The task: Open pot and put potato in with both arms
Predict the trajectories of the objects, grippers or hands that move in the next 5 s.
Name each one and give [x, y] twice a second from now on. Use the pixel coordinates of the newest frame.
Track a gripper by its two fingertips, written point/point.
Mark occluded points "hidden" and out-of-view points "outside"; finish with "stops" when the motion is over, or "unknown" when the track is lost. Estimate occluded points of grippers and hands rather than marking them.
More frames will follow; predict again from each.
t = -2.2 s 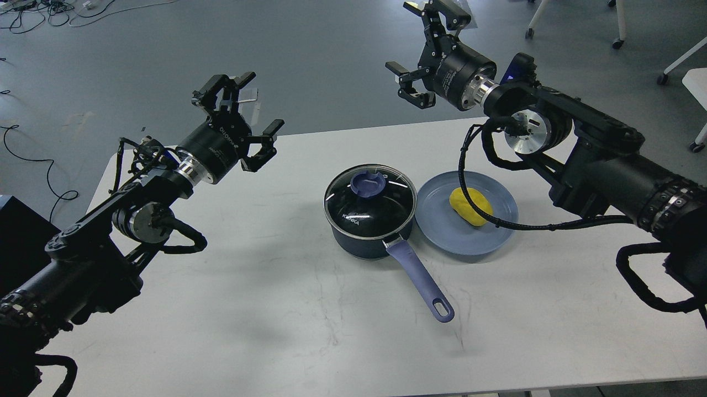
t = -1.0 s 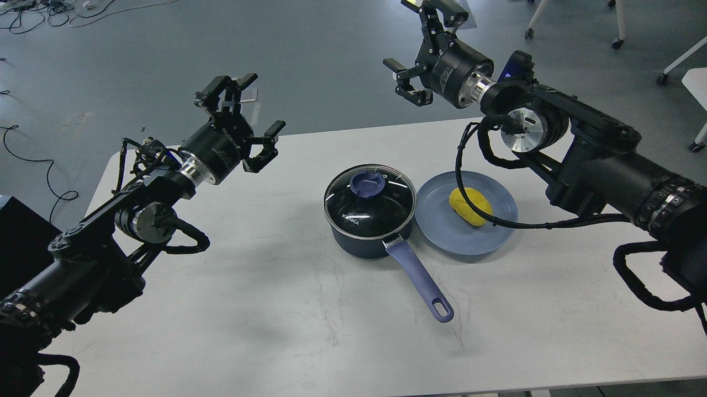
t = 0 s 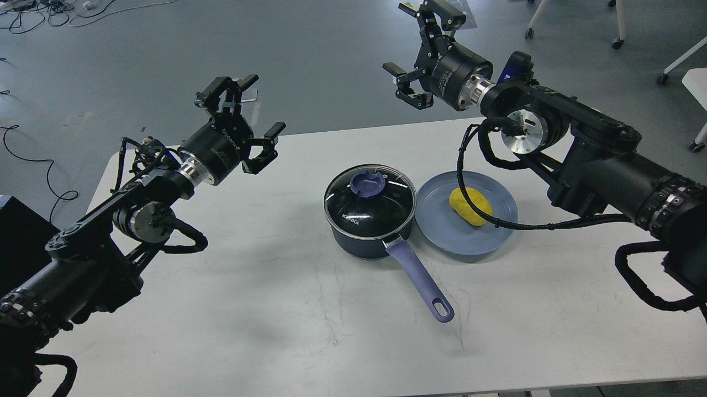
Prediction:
robot's left gripper: [252, 74]/[279, 117] [251, 71]/[278, 115] [213, 44]/[248, 87] [228, 46]/[262, 90] [214, 43]/[237, 87] outside/[268, 30] [374, 162]/[346, 129] [397, 183]/[372, 146] [395, 189]/[369, 155] [393, 195]/[366, 163] [391, 197]/[372, 176]
robot's right gripper: [404, 4]/[387, 59] [403, 3]/[386, 58] [406, 0]/[388, 55] [408, 4]/[390, 59] [446, 5]/[421, 58] outside/[465, 47] [546, 0]/[506, 46] [554, 9]/[515, 54] [557, 7]/[518, 53] [563, 7]/[524, 53] [568, 7]/[529, 53]

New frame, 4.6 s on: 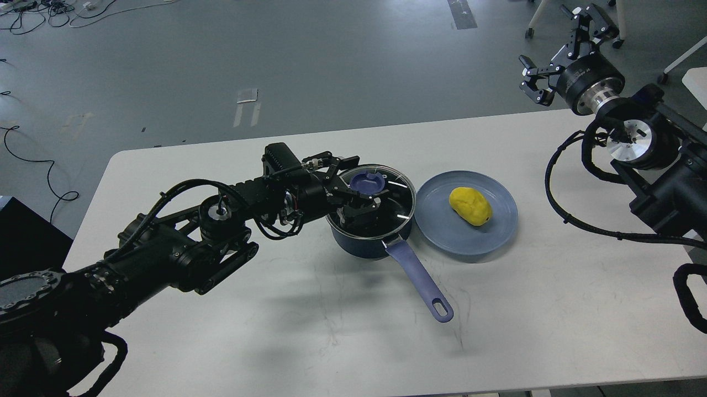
glass lid with blue knob: [370, 201] [372, 200] [371, 193] [358, 156] [294, 119] [241, 132] [228, 167] [229, 213] [232, 238] [233, 246] [232, 250]
robot's left gripper: [391, 193]/[364, 163] [389, 195]/[375, 179] [386, 185]/[373, 171] [381, 137]/[367, 123] [298, 98]/[282, 83] [245, 116]/[228, 103] [243, 156]/[227, 145] [240, 199]/[225, 189] [247, 226]/[231, 218] [243, 238]/[216, 227] [246, 236]/[213, 224]
robot's right gripper: [566, 7]/[526, 53] [569, 8]/[529, 53] [569, 9]/[530, 55] [568, 3]/[528, 49] [567, 2]/[527, 48] [559, 7]/[522, 54] [559, 6]/[521, 53] [559, 5]/[522, 52] outside/[529, 47] outside/[537, 45] outside/[537, 45]

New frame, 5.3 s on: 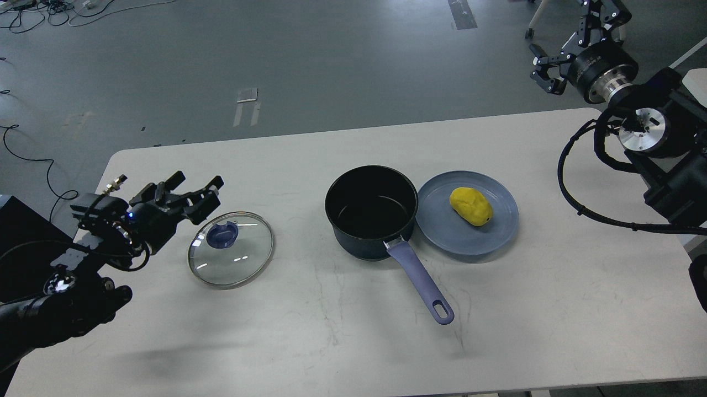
yellow potato: [471, 206] [471, 206] [471, 206] [471, 206] [471, 206] [471, 206] [471, 206] [471, 206] [469, 201] [463, 184] [460, 128]
robot's left gripper: [220, 170]/[186, 165] [201, 19]/[193, 52] [230, 39]/[249, 84] [215, 40]/[241, 87] [208, 38]/[238, 84] [208, 42]/[236, 88] [204, 41]/[233, 86] [192, 42]/[222, 87] [188, 41]/[219, 86] [181, 40]/[213, 85] [183, 36]/[214, 81]
robot's right gripper: outside/[536, 40] outside/[519, 42] [519, 1]/[491, 53] outside/[507, 18] [510, 58]/[542, 63] [507, 103]/[541, 97] [471, 179]/[501, 168] [462, 196]/[490, 182] [463, 205]/[481, 194] [463, 197]/[472, 192] [466, 126]/[473, 121]

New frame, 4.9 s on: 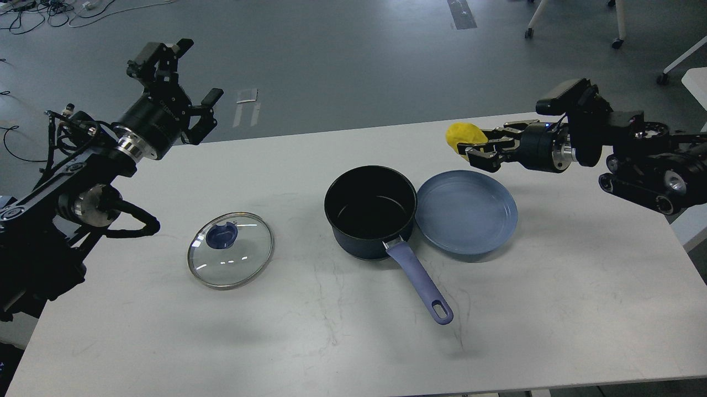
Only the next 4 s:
yellow potato: [467, 141] [419, 78] [352, 107] [344, 155] [347, 194] [371, 206] [387, 214] [389, 214] [394, 214]
robot's left gripper: [182, 36]/[213, 81] [185, 36]/[216, 81] [185, 36]/[215, 81] [184, 36]/[215, 81] [182, 37]/[213, 82] [188, 36]/[218, 81] [227, 51]/[254, 95] [238, 73]/[262, 117] [242, 82]/[265, 125]
robot's right gripper: [465, 141]/[473, 135] [419, 73]/[419, 73] [353, 113]/[353, 113] [344, 165]/[344, 165] [332, 192]/[358, 163] [364, 79]/[396, 80] [440, 13]/[430, 64] [435, 47]/[428, 96] [441, 48]/[434, 97]

